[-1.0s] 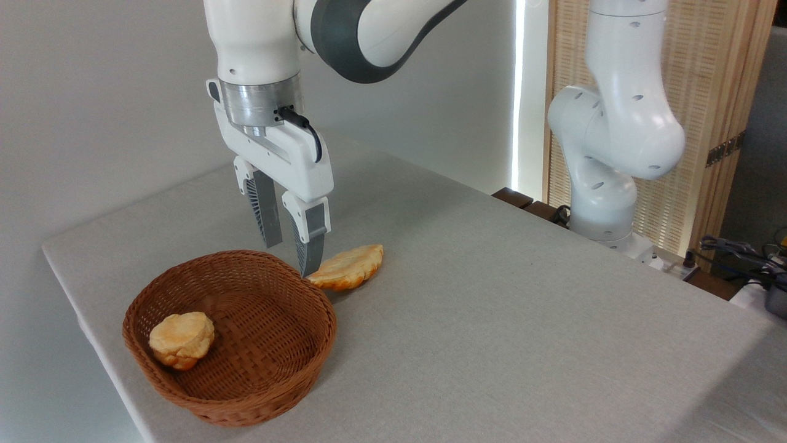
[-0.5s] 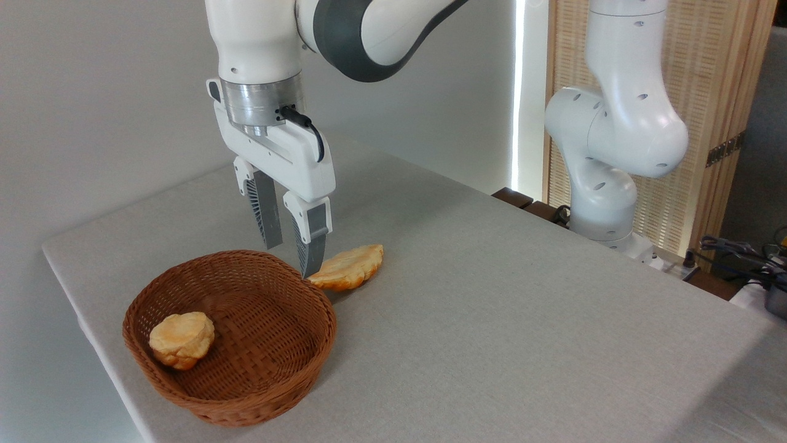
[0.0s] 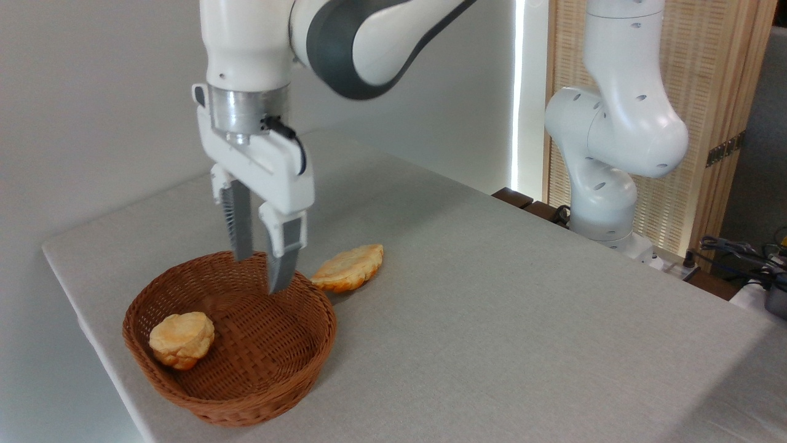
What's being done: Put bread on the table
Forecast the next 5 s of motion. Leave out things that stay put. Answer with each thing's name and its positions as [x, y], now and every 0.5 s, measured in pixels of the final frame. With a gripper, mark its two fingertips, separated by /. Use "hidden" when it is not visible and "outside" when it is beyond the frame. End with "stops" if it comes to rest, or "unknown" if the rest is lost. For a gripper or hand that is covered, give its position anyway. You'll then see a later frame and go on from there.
round bread bun: [182, 340] [182, 340] [183, 340] [185, 340] [188, 339] [209, 324] [266, 277] [327, 242] [338, 237] [334, 239] [321, 240]
robot gripper: [243, 258]/[278, 290] [184, 299]/[219, 333] [174, 311]/[202, 349] [179, 323]/[200, 362] [183, 325]/[200, 358] [202, 310]/[219, 338] [256, 265]/[278, 287] [315, 233]/[338, 250] [328, 230]/[352, 249] [322, 233]/[346, 252] [297, 224]/[326, 247]

